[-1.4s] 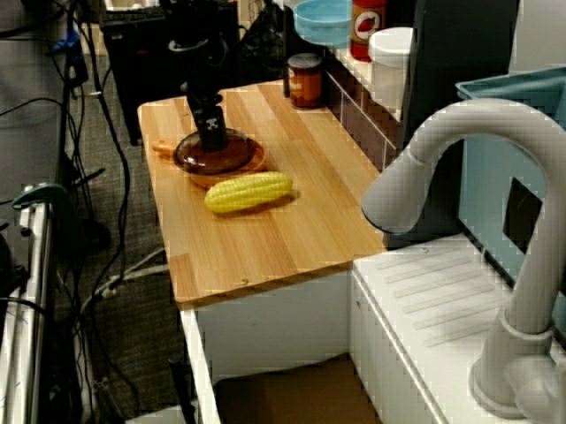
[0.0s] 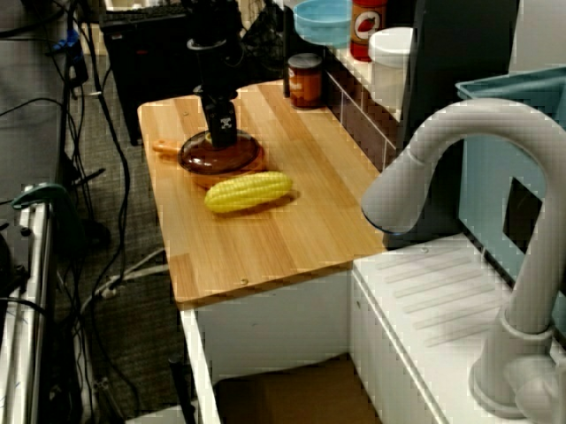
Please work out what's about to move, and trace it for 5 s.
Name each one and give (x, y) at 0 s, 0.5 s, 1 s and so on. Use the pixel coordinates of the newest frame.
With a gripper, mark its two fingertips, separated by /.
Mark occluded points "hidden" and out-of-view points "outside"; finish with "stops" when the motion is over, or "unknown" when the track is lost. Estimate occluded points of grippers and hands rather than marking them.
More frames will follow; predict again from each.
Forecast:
dark glass lid with yellow knob: (218, 152) (215, 150) (212, 148) (208, 146) (208, 141) (212, 136) (214, 148) (213, 155) (216, 153) (222, 154) (225, 157)
black robot gripper: (225, 145)/(221, 133) (222, 143)/(218, 132) (219, 142)/(216, 131) (216, 141)/(213, 130) (214, 135)/(211, 125) (216, 131)/(214, 121) (218, 143)/(215, 132) (216, 149)/(213, 138) (219, 147)/(217, 137) (225, 148)/(222, 138) (229, 152)/(225, 141)

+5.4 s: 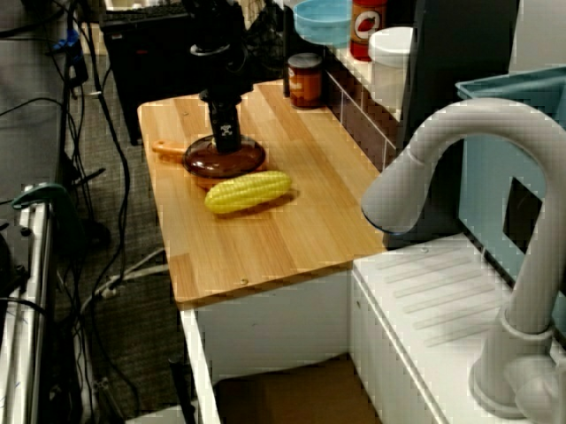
dark glass lid with yellow knob: (224, 156) (224, 152) (226, 153) (227, 154) (227, 154) (227, 154) (227, 154) (227, 154) (227, 150) (230, 144) (235, 135)
black robot gripper: (228, 151)/(225, 140) (229, 148)/(225, 136) (230, 153)/(226, 134) (231, 155)/(226, 130) (232, 143)/(227, 117) (240, 168)/(235, 140) (245, 187)/(240, 155) (241, 195)/(237, 163) (240, 198)/(236, 166) (240, 202)/(237, 171) (240, 207)/(237, 177)

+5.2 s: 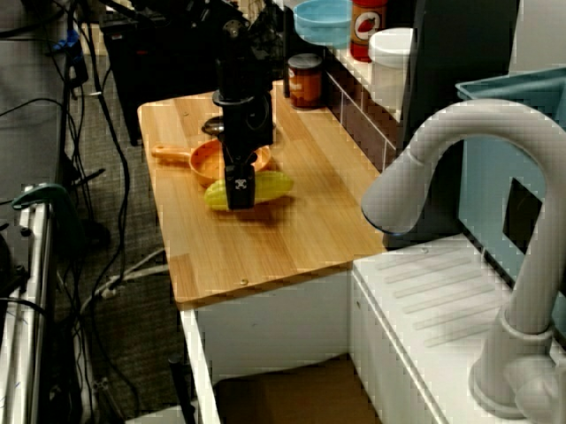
dark glass lid with yellow knob: (239, 130) (241, 131) (244, 132) (246, 133) (247, 133) (247, 133) (247, 133) (242, 125) (237, 116) stops
orange toy pan: (223, 162) (232, 170) (241, 178) (250, 186) (251, 185) (249, 181) (248, 178) (243, 162) (239, 147) (236, 141) (235, 142)
yellow toy corn cob: (249, 191) (257, 201) (266, 211) (275, 221) (275, 219) (273, 214) (271, 209) (269, 191) (268, 172) stops
black robot gripper: (241, 208)/(238, 178) (249, 220)/(246, 188) (257, 232)/(253, 197) (265, 245)/(261, 207) (266, 242)/(261, 205) (264, 235)/(259, 200) (262, 228)/(257, 194) (261, 209)/(257, 177) (261, 190)/(256, 160) (259, 177)/(253, 149) (255, 168)/(250, 141)

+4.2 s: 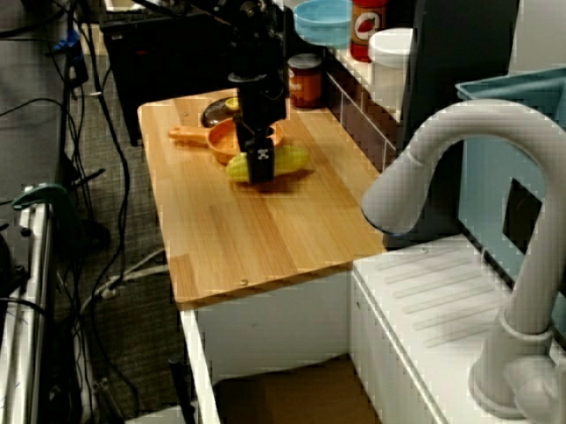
black robot gripper: (261, 182)/(256, 154) (257, 173)/(252, 146) (254, 165)/(248, 138) (250, 156)/(245, 131) (249, 157)/(244, 131) (241, 153)/(236, 127) (222, 144)/(220, 120) (206, 139)/(205, 116) (194, 136)/(194, 113) (180, 133)/(182, 111) (174, 132)/(176, 110)

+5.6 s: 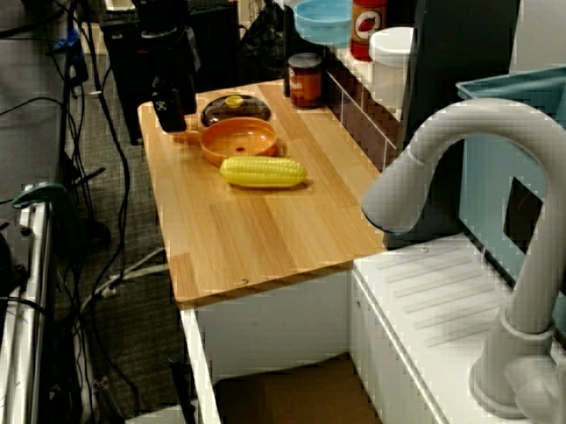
orange toy pan: (233, 142) (233, 142) (233, 142) (233, 142) (232, 140) (229, 136) (231, 120) (238, 111) (247, 102) stops
black robot gripper: (175, 131)/(178, 110) (174, 138)/(177, 116) (177, 144)/(179, 122) (177, 147)/(179, 127) (176, 149)/(177, 132) (171, 148)/(173, 132) (172, 130)/(173, 115) (176, 120)/(178, 105) (182, 112)/(184, 96) stops

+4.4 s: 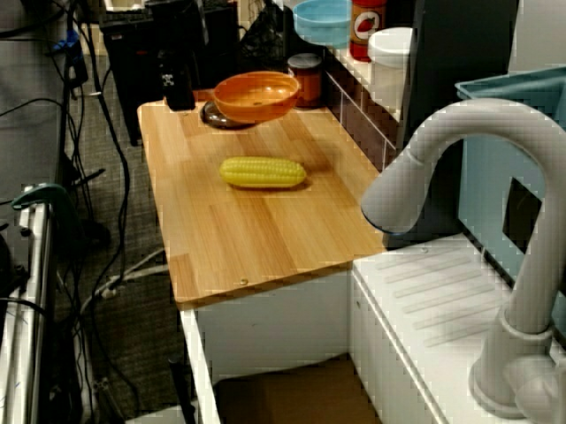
orange toy pan: (249, 97) (249, 100) (249, 102) (249, 105) (249, 103) (249, 100) (247, 97) (243, 93) (240, 88) (246, 102) (250, 110)
black robot gripper: (182, 109)/(184, 93) (180, 112)/(182, 95) (178, 115)/(180, 98) (176, 118)/(178, 100) (175, 117)/(177, 100) (174, 116)/(176, 98) (172, 114)/(174, 95) (167, 110)/(170, 91) (163, 106)/(166, 87) (169, 124)/(172, 102) (172, 134)/(176, 111)

